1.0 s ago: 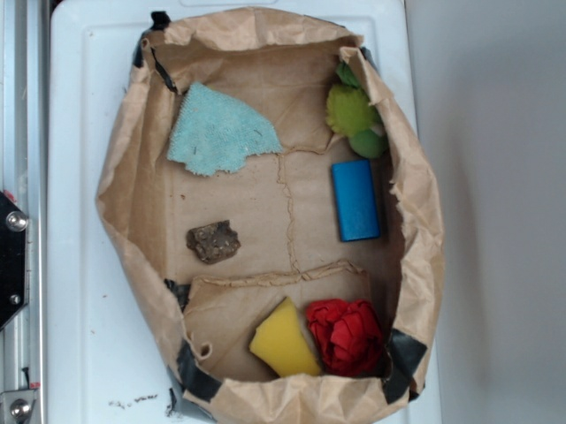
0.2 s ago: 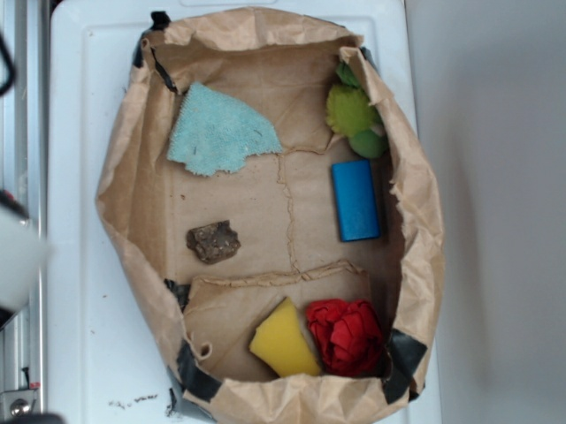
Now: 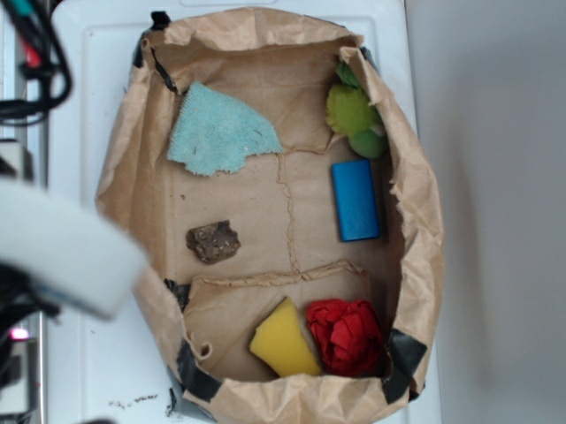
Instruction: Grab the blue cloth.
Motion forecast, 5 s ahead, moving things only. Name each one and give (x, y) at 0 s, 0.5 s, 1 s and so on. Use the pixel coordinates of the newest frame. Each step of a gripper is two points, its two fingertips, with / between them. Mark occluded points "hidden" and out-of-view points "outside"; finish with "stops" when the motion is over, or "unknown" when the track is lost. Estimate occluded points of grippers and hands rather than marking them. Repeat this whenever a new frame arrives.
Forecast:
black robot gripper: outside (199, 358)/(199, 199) (270, 327)/(274, 168) (294, 272)/(301, 127) (302, 261)/(310, 119) (291, 257)/(298, 116) (246, 231)/(255, 99) (240, 218)/(249, 90) (224, 210)/(234, 91) (214, 201)/(226, 92) (208, 199)/(220, 99)

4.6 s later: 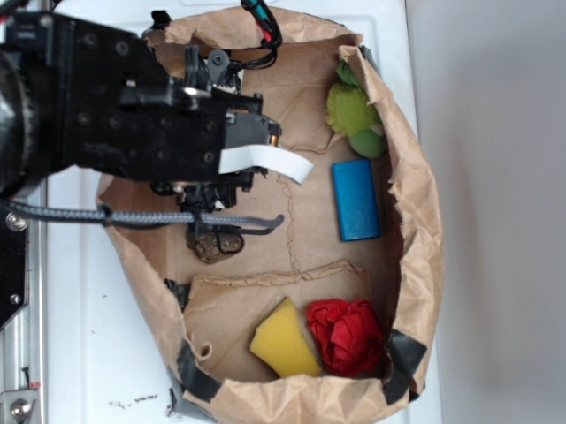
light blue cloth: hidden hidden hidden (215, 137) (216, 137) hidden hidden hidden (239, 138) (242, 144) (248, 152)
brown rock: (213, 241) (213, 241) (213, 241) (213, 241) (225, 237) (247, 227) stops
black robot gripper: (212, 199)/(225, 93) (207, 199)/(219, 100) (201, 199)/(212, 108) (196, 199)/(206, 115) (205, 193)/(216, 117) (223, 184)/(234, 124) (226, 164)/(231, 140) (238, 155)/(242, 137) (252, 149)/(255, 131) (256, 153)/(260, 133) (256, 161)/(260, 141)

